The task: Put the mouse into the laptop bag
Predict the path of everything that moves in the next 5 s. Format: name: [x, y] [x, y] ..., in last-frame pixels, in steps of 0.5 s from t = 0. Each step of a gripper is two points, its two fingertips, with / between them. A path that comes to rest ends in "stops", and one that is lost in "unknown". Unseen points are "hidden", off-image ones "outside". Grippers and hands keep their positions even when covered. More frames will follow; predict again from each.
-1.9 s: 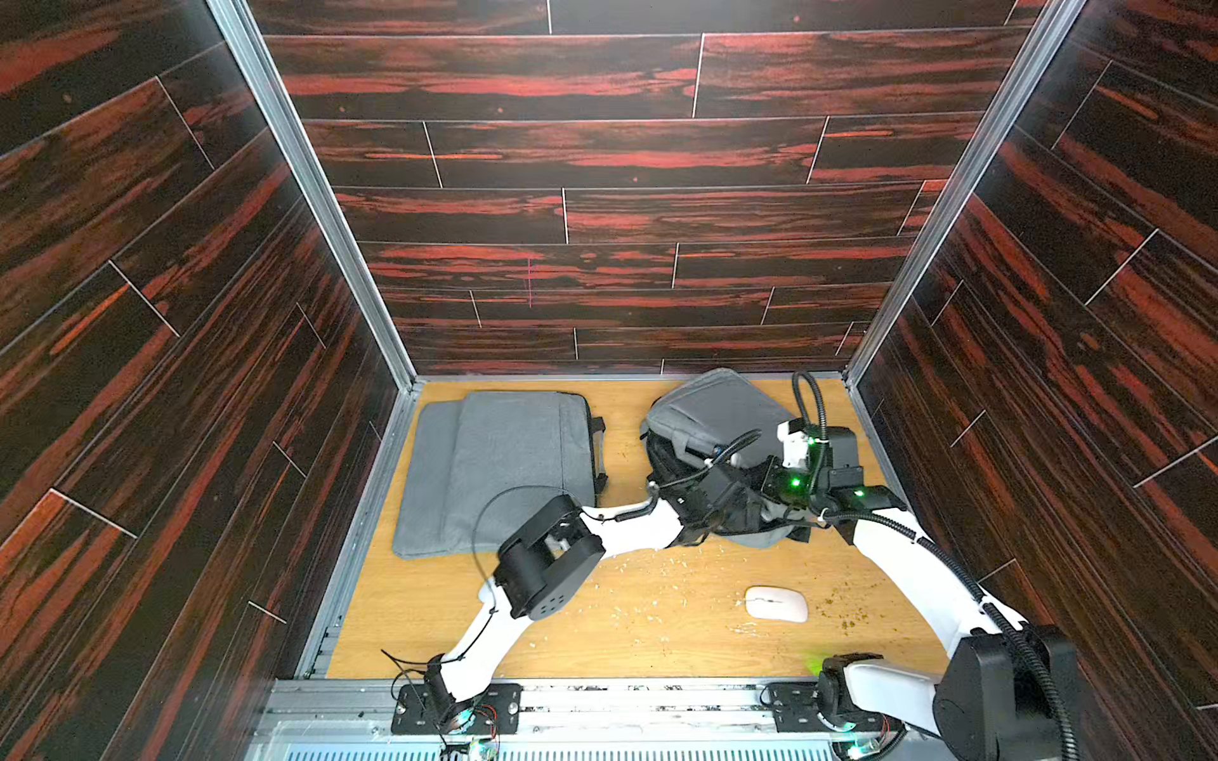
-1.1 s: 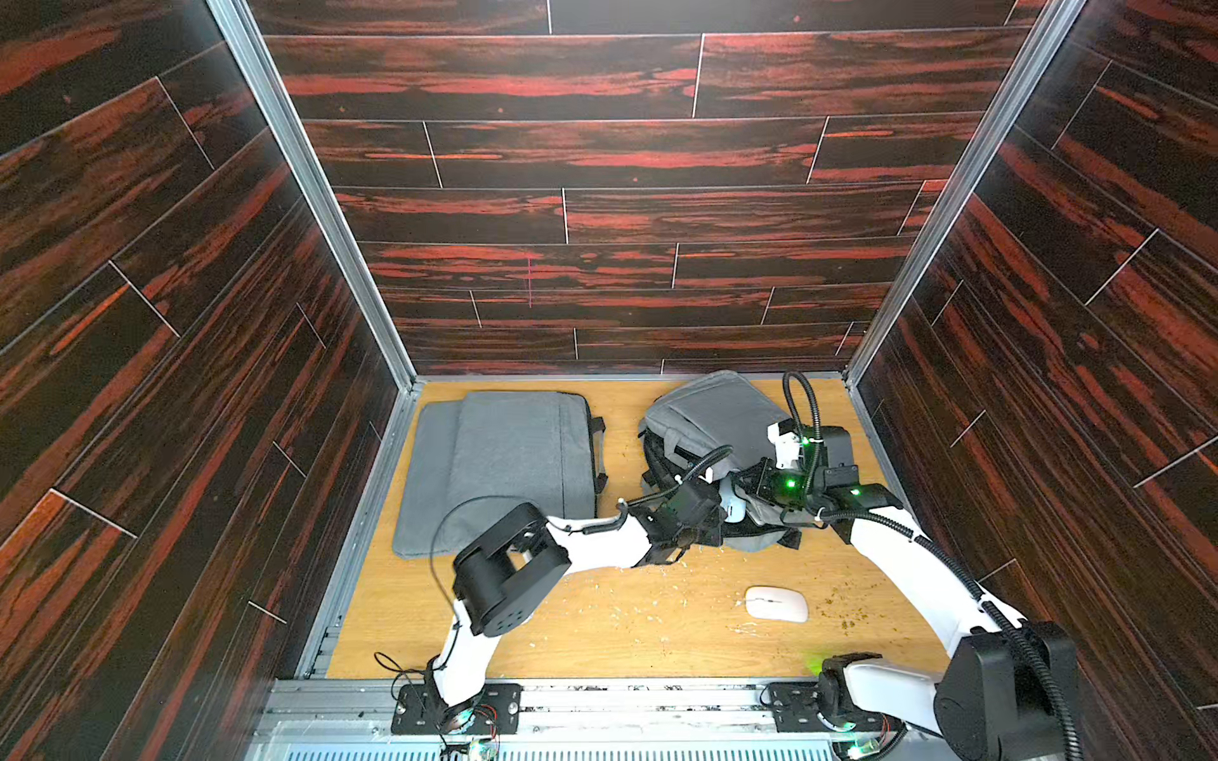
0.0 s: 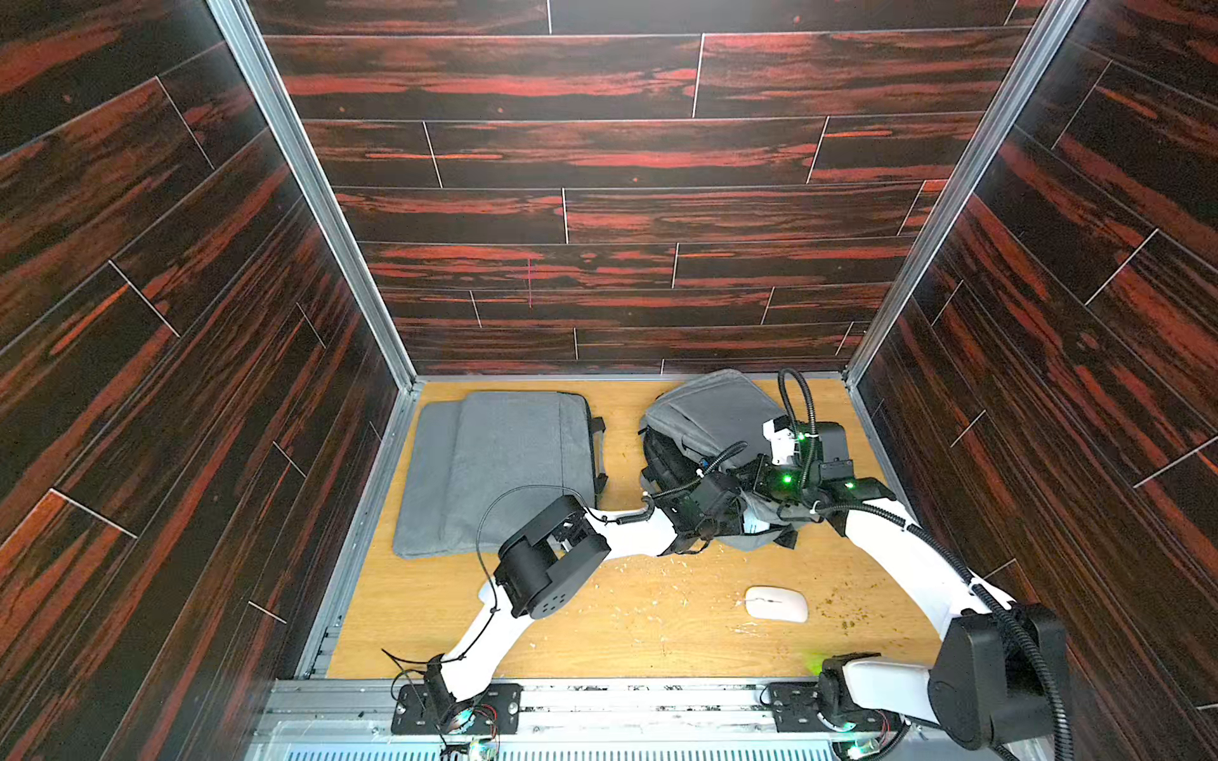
robot's left gripper: [740, 516]/[741, 516] [714, 529]/[715, 529] [614, 475]/[651, 466] [617, 460]/[637, 456] [614, 458]/[632, 450] [626, 451]/[642, 446] [639, 450]/[649, 447] [646, 449]/[647, 449] [640, 470]/[641, 470] stops
robot's right gripper: [729, 475]/[729, 475] [728, 485]/[728, 485] [727, 514]/[745, 521] [716, 439]/[735, 442] [669, 444]/[688, 441] [656, 446]/[674, 442] [654, 447]/[672, 444] [650, 446]/[668, 443] [642, 433]/[646, 433] [642, 449]/[656, 447] [648, 470]/[666, 466]

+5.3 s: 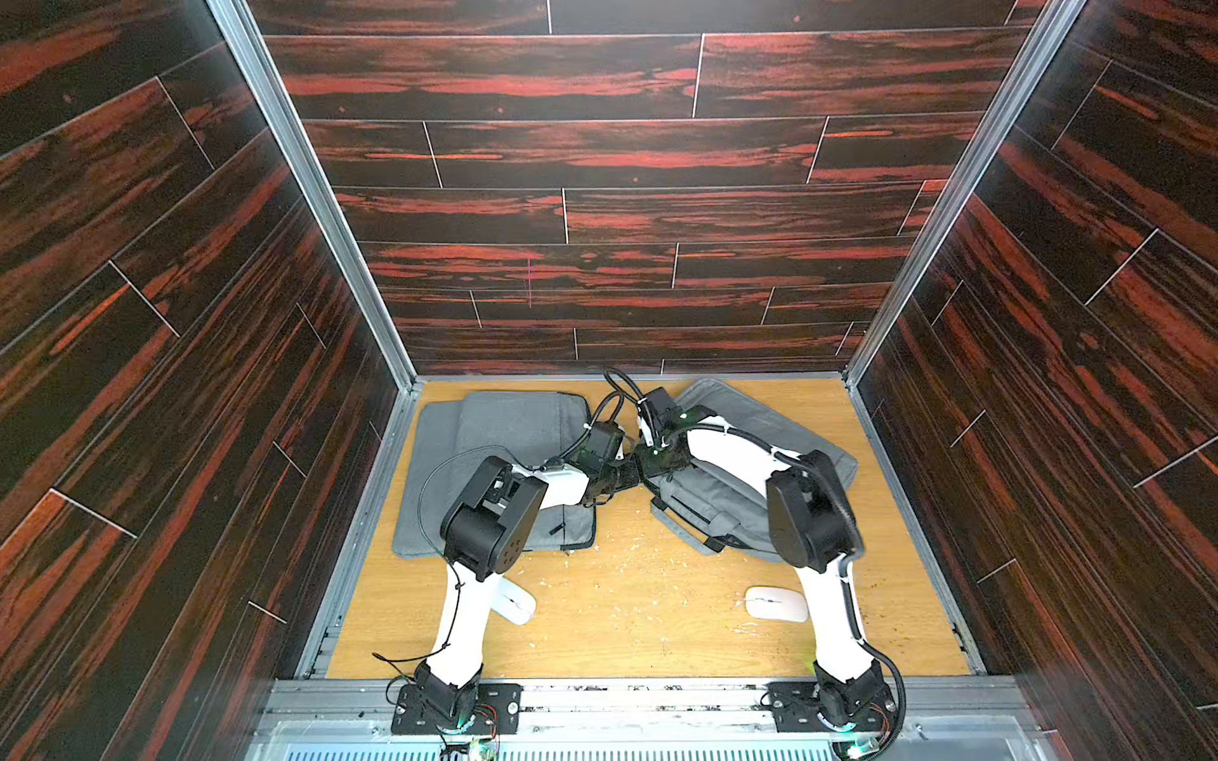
robot's left gripper: [643, 473]/[644, 473] [641, 476]/[642, 476] [651, 482]/[660, 479] [646, 480]/[674, 472] [637, 469]/[669, 463] [643, 469]/[674, 464] [670, 461]/[674, 460] [657, 480]/[659, 480] [662, 494]/[664, 494] stops
robot's right gripper: [650, 468]/[652, 468] [644, 463]/[644, 463] [649, 467]/[649, 467] [682, 481]/[686, 481] [731, 544]/[731, 544] [763, 568]/[763, 568] [809, 562]/[809, 562] [797, 503]/[797, 503] [763, 481]/[768, 482] [701, 548]/[701, 548] [682, 534]/[690, 532]

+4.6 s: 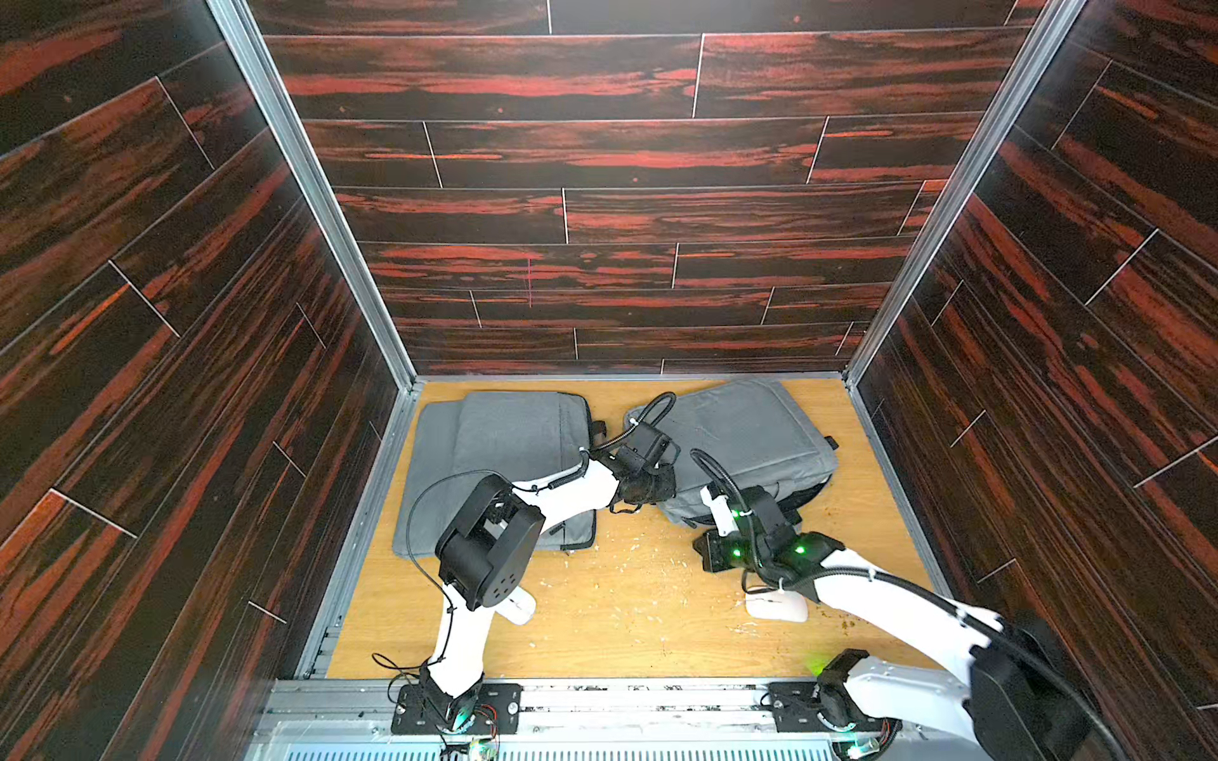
robot's left gripper: [668, 490]/[670, 490] [670, 491]/[671, 490] [672, 491]/[674, 491] [674, 491]/[675, 490] [670, 492]/[672, 491] [641, 501]/[664, 492] [658, 529]/[689, 522] [661, 523]/[663, 523] [623, 503]/[624, 503] [652, 502]/[683, 495] [680, 504]/[680, 504]
robot's right gripper: [693, 545]/[694, 545] [681, 529]/[690, 527] [678, 521]/[689, 518] [689, 517]/[689, 517] [701, 515]/[701, 515] [698, 533]/[698, 533] [685, 537]/[685, 537] [691, 537]/[691, 537] [732, 528]/[732, 528] [692, 524]/[692, 524] [688, 526]/[688, 526]

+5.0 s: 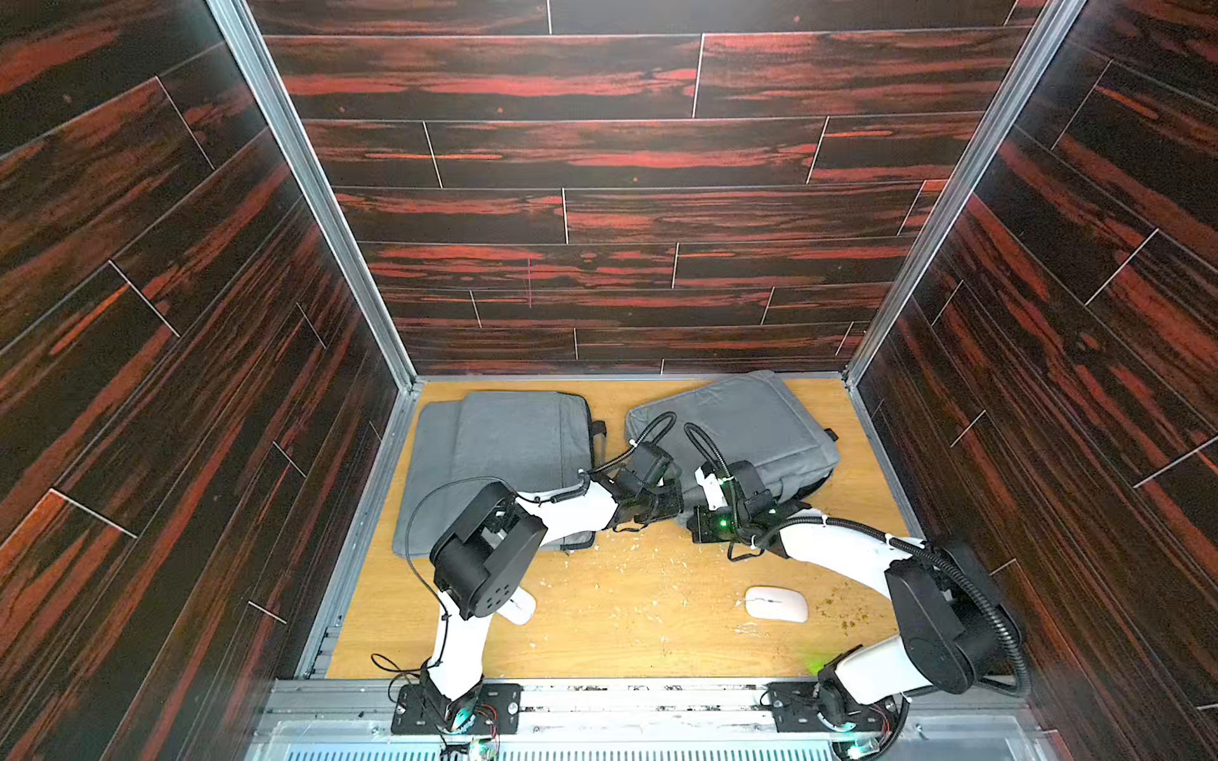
grey laptop bag with handles: [733, 447] [718, 452] [710, 454] stops
robot's left gripper: [680, 504]/[680, 504] [647, 503]/[649, 502] [637, 499]/[639, 498] [625, 484]/[628, 484] [609, 458]/[635, 450] [625, 512]/[657, 505] [654, 511]/[671, 508] [638, 501]/[639, 500] [632, 482]/[633, 482] [611, 484]/[638, 475] [654, 506]/[684, 499]
robot's right gripper: [688, 526]/[688, 526] [725, 530]/[725, 530] [748, 524]/[748, 524] [786, 509]/[786, 509] [755, 532]/[755, 532] [721, 536]/[721, 536] [722, 537]/[722, 537] [773, 534]/[773, 534] [749, 541]/[749, 541] [721, 545]/[721, 545] [691, 546]/[691, 546]

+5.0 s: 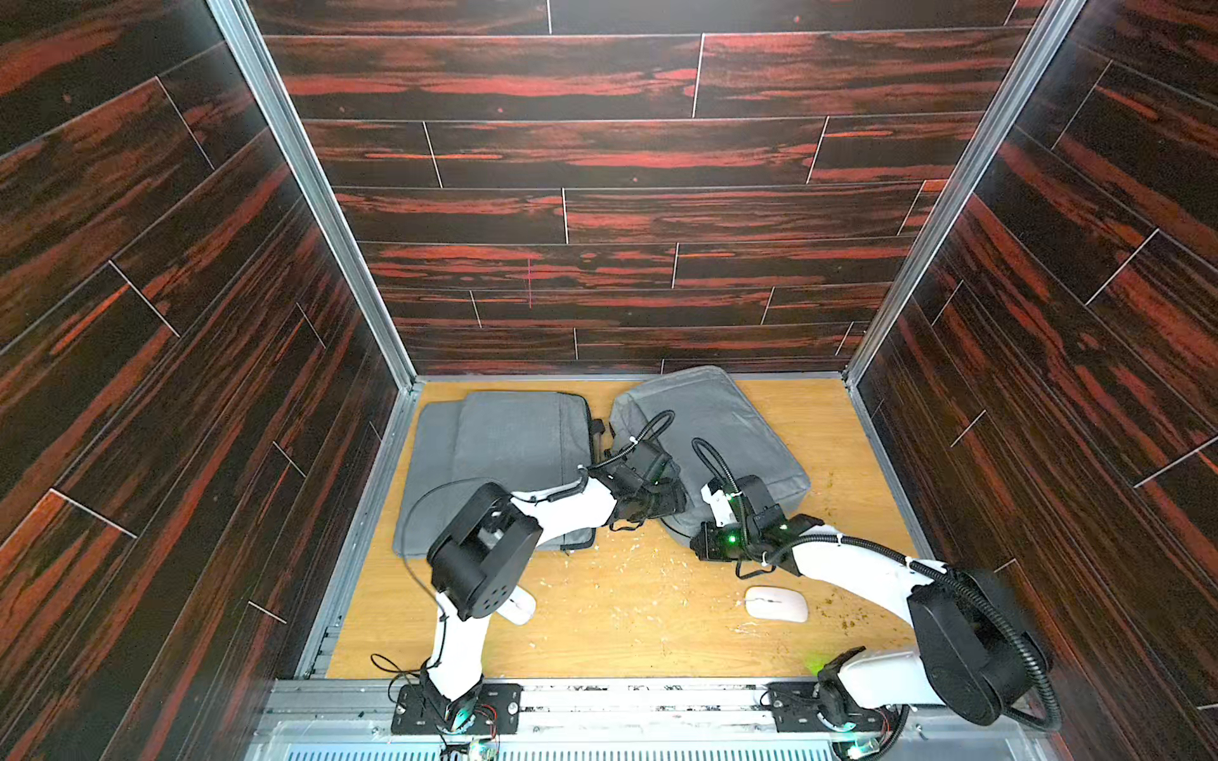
grey laptop bag with handles: [708, 453] [706, 453] [697, 453] [691, 457] [691, 457] [744, 457] [786, 460] [794, 466] [803, 466] stops
robot's left gripper: [654, 506]/[684, 499] [664, 498]/[666, 498] [661, 504]/[663, 503] [611, 508]/[640, 501] [623, 501]/[654, 493] [683, 490]/[713, 486] [717, 477]/[747, 474] [726, 491]/[756, 488] [739, 501]/[771, 500] [646, 463]/[682, 458] [483, 502]/[528, 482]
robot's right gripper: [691, 546]/[691, 546] [724, 541]/[724, 541] [742, 533]/[748, 536] [748, 458]/[760, 461] [735, 480]/[748, 482] [789, 490]/[802, 497] [811, 503]/[824, 511] [819, 484]/[830, 492] [805, 467]/[817, 474] [701, 460]/[716, 460] [612, 487]/[625, 485]

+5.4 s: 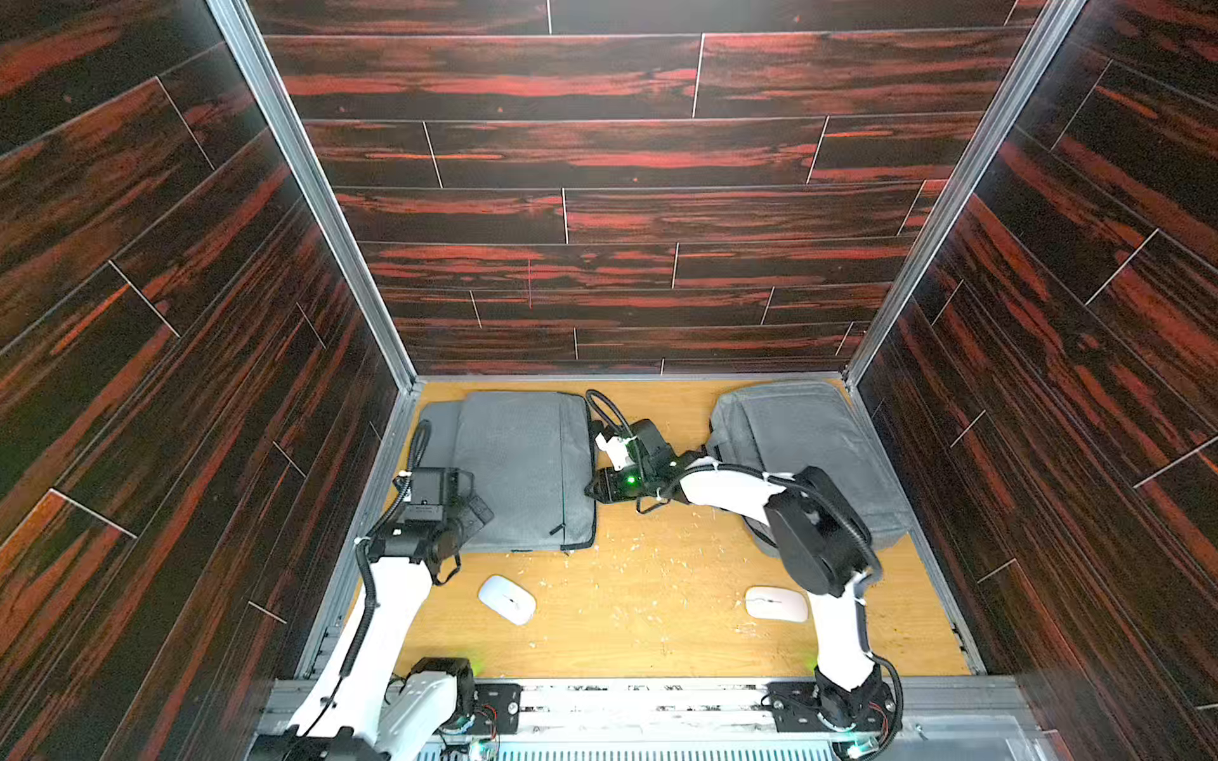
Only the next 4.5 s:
flat grey laptop sleeve: [499, 472] [499, 472] [502, 471] [535, 465] [575, 459] [577, 459] [578, 459] [588, 461] stops
robot's left gripper: [437, 541]/[477, 508] [453, 536]/[489, 505] [471, 532]/[500, 506] [510, 503]/[539, 481] [523, 487]/[551, 467] [503, 455]/[504, 455] [499, 470]/[500, 469] [458, 501]/[459, 501] [524, 435]/[525, 435] [535, 460]/[536, 460]
robot's right gripper: [586, 492]/[597, 490] [581, 489]/[593, 489] [584, 489]/[584, 489] [617, 482]/[617, 482] [649, 489]/[649, 489] [659, 487]/[659, 487] [666, 480]/[666, 480] [689, 460]/[689, 460] [691, 437]/[691, 437] [694, 439]/[694, 439]

